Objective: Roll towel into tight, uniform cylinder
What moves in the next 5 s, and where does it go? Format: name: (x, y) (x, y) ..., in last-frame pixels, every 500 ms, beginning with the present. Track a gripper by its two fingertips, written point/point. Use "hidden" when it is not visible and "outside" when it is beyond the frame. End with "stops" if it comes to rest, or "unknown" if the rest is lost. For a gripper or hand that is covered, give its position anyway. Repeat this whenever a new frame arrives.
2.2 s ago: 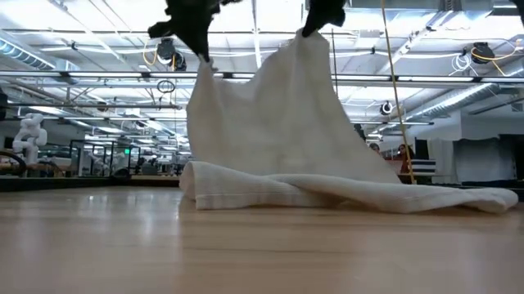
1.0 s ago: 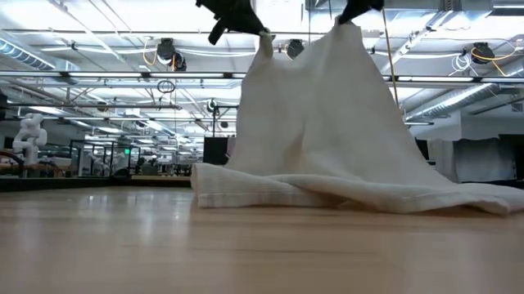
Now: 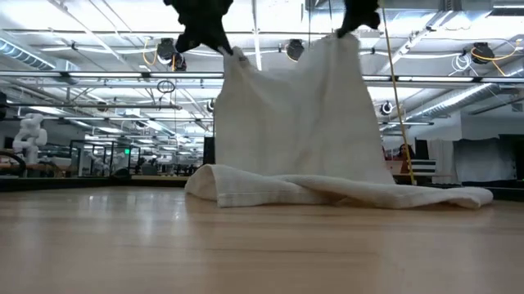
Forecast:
white towel: (311, 136) (307, 145) (313, 155) (319, 159) stops
robot's left gripper: (229, 58)/(229, 58) (222, 55)/(222, 54) (203, 76)/(210, 72) (229, 67)/(242, 48) (256, 130)/(264, 123) (240, 207)/(241, 207) (152, 154)/(151, 152) (216, 69)/(218, 67) (219, 98)/(221, 98) (223, 118)/(231, 113) (210, 139)/(225, 132)
robot's right gripper: (334, 37)/(334, 37) (325, 60)/(325, 60) (320, 59)/(320, 59) (312, 57)/(313, 57) (314, 58)/(315, 58) (318, 60)/(318, 60) (318, 50)/(318, 51) (316, 47)/(317, 48) (318, 48)/(319, 48) (316, 43)/(316, 43) (316, 43)/(316, 43)

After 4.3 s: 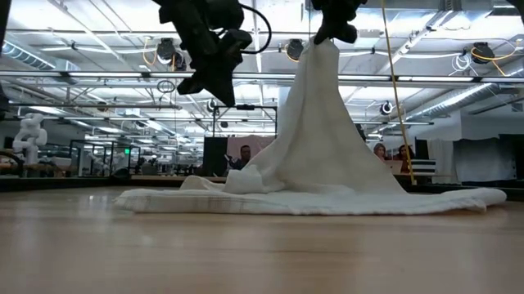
white towel: (318, 160) (318, 160) (318, 160) (318, 160) (310, 159) (303, 158) (298, 157) (296, 156) (293, 157) (288, 161) (283, 166)
robot's left gripper: (230, 105)/(232, 103) (208, 126)/(222, 120) (219, 154)/(236, 144) (226, 179)/(248, 169) (249, 189)/(253, 188) (255, 159)/(256, 159) (238, 142)/(240, 141) (247, 138)/(248, 137) (248, 90)/(248, 90) (221, 53)/(221, 53) (202, 101)/(202, 101)
robot's right gripper: (316, 44)/(316, 44) (315, 42)/(316, 43) (316, 43)/(316, 43) (316, 43)/(316, 43) (316, 43)/(316, 43) (315, 43)/(315, 43) (311, 41)/(311, 41) (311, 38)/(311, 38) (323, 47)/(323, 47) (304, 48)/(305, 49) (308, 72)/(309, 72)

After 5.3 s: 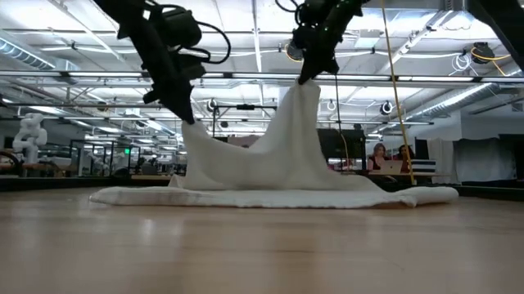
robot's left gripper: (191, 122)/(191, 122) (196, 96)/(206, 93) (218, 87)/(233, 76) (258, 74)/(267, 59) (272, 85)/(276, 73) (276, 74)/(281, 64) (279, 76)/(280, 73) (279, 76)/(279, 75) (273, 68)/(273, 68) (273, 67)/(273, 67) (271, 73)/(271, 73)
robot's right gripper: (299, 85)/(299, 85) (294, 92)/(295, 92) (291, 89)/(292, 90) (286, 72)/(286, 72) (285, 71)/(285, 71) (285, 71)/(285, 71) (286, 72)/(286, 72) (311, 70)/(316, 77) (339, 73)/(349, 81) (397, 132)/(412, 140) (413, 168)/(431, 174)

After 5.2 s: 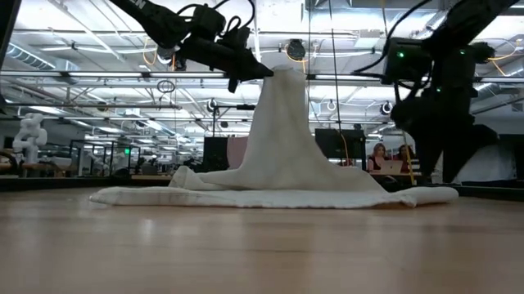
white towel: (281, 163) (279, 164) (276, 167) (274, 167) (272, 166) (270, 165) (287, 152) (283, 163) (289, 171) (290, 167) (291, 166)
robot's left gripper: (271, 73)/(271, 73) (271, 73)/(271, 73) (271, 74)/(271, 73) (271, 74)/(271, 73) (271, 73)/(271, 72) (270, 66)/(270, 66) (270, 66)/(270, 66) (269, 66)/(270, 66) (269, 66)/(269, 66) (276, 54)/(276, 54) (281, 51)/(281, 51)
robot's right gripper: (429, 178)/(450, 183) (420, 175)/(440, 189) (418, 114)/(433, 138) (439, 160)/(452, 174) (463, 182)/(478, 195) (425, 181)/(427, 182) (396, 64)/(397, 65) (420, 134)/(428, 140) (467, 140)/(485, 167) (326, 23)/(336, 51) (321, 33)/(332, 49)

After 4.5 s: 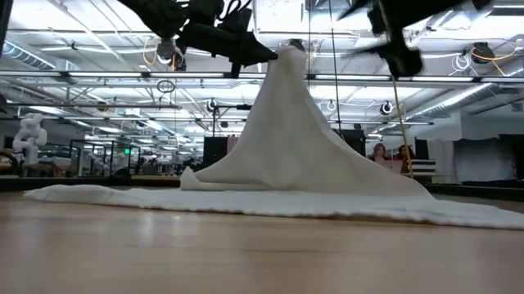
white towel: (290, 167) (291, 166) (291, 165) (298, 166) (309, 166) (312, 167) (313, 167) (314, 167) (311, 167) stops
robot's left gripper: (276, 54)/(276, 54) (281, 51)/(281, 51) (282, 51)/(282, 51) (281, 53)/(281, 53) (257, 70)/(262, 62) (194, 131)/(203, 131) (199, 170)/(218, 164) (206, 183)/(221, 180) (215, 179)/(216, 179) (241, 86)/(241, 86) (252, 94)/(252, 94)
robot's right gripper: (326, 23)/(336, 51) (321, 33)/(332, 49) (301, 45)/(309, 58) (308, 46)/(308, 47) (327, 42)/(327, 42) (337, 45)/(337, 45) (336, 45)/(337, 45) (337, 45)/(337, 45) (337, 45)/(337, 45) (340, 56)/(340, 56) (338, 55)/(338, 55)

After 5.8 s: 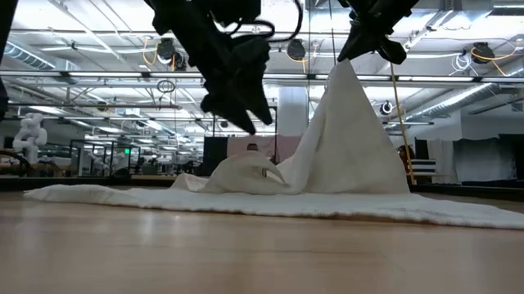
white towel: (314, 173) (313, 172) (311, 170) (307, 168) (290, 154) (286, 157) (282, 160) (280, 159) stops
robot's left gripper: (257, 129)/(271, 120) (280, 144)/(296, 149) (266, 154)/(274, 165) (266, 134)/(266, 135) (263, 49)/(264, 49) (278, 26)/(279, 26) (274, 45)/(274, 45) (267, 39)/(268, 38) stops
robot's right gripper: (339, 62)/(339, 62) (336, 59)/(336, 59) (332, 55)/(332, 55) (332, 54)/(332, 54) (327, 29)/(327, 29) (308, 30)/(308, 30) (296, 57)/(296, 58) (285, 50)/(285, 50) (281, 44)/(281, 45) (280, 40)/(280, 42) (280, 40)/(280, 45)

